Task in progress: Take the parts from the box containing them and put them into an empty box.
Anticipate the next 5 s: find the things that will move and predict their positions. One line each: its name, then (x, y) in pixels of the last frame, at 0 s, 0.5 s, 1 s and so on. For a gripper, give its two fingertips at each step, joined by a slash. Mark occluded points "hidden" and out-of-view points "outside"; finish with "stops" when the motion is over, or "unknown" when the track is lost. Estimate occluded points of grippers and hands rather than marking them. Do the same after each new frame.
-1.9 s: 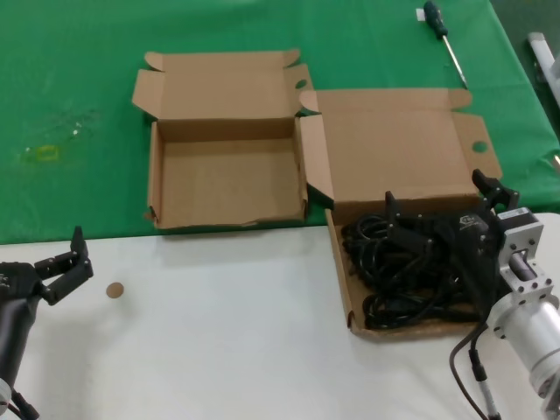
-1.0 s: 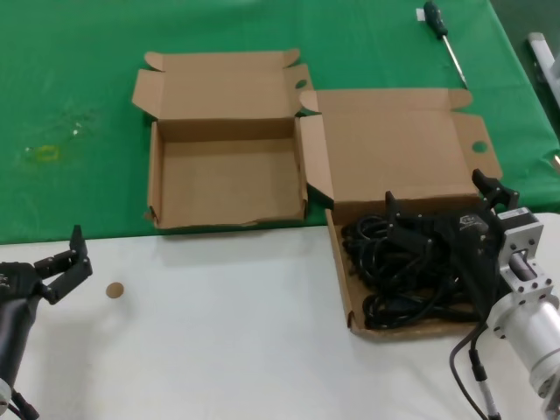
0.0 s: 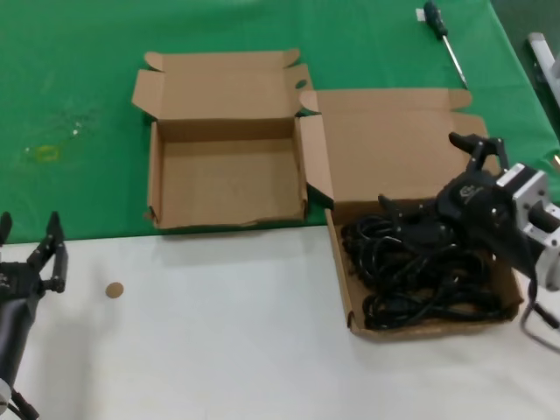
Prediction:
bundled black power cord: (418, 258) (418, 258) (418, 258) (418, 258) (418, 258) (418, 255) (410, 241) (398, 221) (333, 195) (242, 172) (207, 166)
robot's left gripper: (8, 222)/(57, 219) (23, 218)/(43, 217) (30, 217)/(38, 217) stops
robot's right gripper: (386, 198)/(453, 139) (406, 224)/(428, 134) (438, 256)/(423, 166) (448, 276)/(420, 193) (441, 272)/(414, 201) (435, 265)/(415, 213) (431, 253)/(423, 233) (420, 231)/(415, 216) (340, 197)/(337, 182) (246, 184)/(243, 168) (214, 178)/(212, 163)

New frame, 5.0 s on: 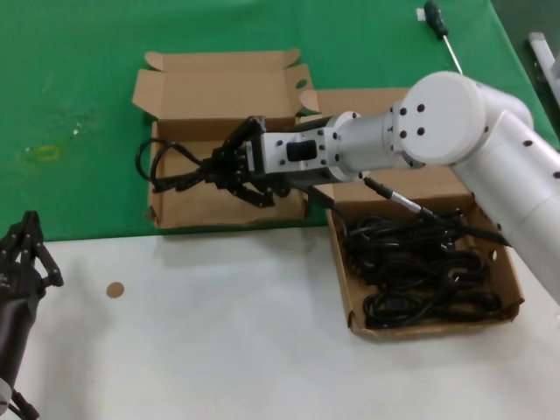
bundled black power cord: (207, 166) (219, 161) (223, 172) (222, 178) stops
robot's left gripper: (30, 217)/(37, 217) (30, 217)/(37, 217) (30, 217)/(37, 217) (30, 217)/(37, 217) (29, 218)/(39, 217) (16, 220)/(50, 218) outside/(64, 221) outside/(77, 226) stops
robot's right gripper: (214, 178)/(212, 163) (229, 167)/(227, 152) (228, 167)/(226, 140) (230, 168)/(224, 111) (228, 177)/(226, 98) (221, 185)/(243, 99) (238, 181)/(285, 107) (282, 180)/(347, 123) (344, 187)/(422, 152) (391, 197)/(474, 176) (391, 198)/(474, 176)

